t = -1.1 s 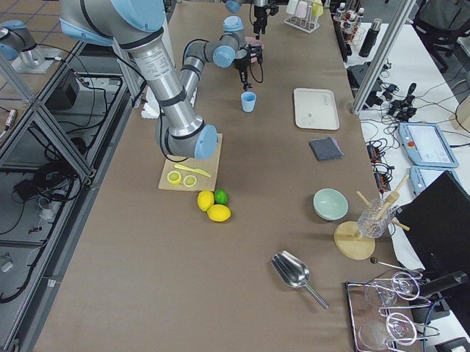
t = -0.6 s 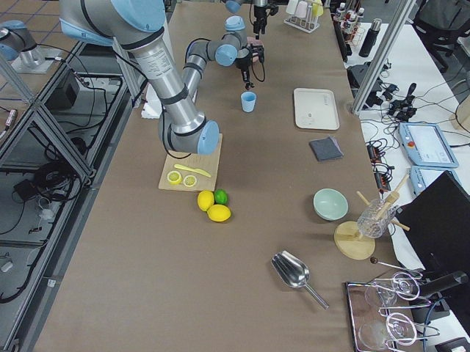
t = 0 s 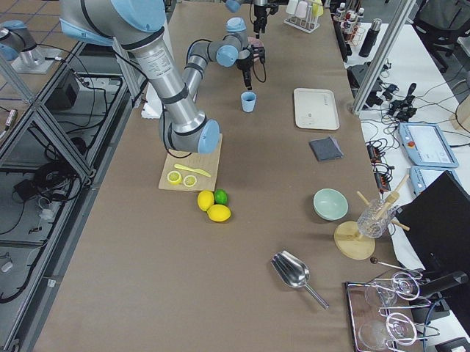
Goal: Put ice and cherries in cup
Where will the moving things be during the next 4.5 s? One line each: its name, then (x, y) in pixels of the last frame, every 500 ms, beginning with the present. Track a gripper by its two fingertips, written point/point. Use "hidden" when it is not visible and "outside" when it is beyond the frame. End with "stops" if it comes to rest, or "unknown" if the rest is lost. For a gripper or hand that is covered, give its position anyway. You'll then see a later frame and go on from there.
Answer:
robot's left gripper: (265, 33)/(260, 39) (268, 26)/(263, 31) (272, 8)/(266, 14) outside outside stops
robot's right gripper: (249, 83)/(250, 91) (252, 85)/(253, 98) (257, 110)/(262, 124) (258, 157)/(268, 175) (241, 205)/(250, 228) (232, 218)/(240, 242) (232, 226)/(238, 250) (236, 233)/(242, 258) stops

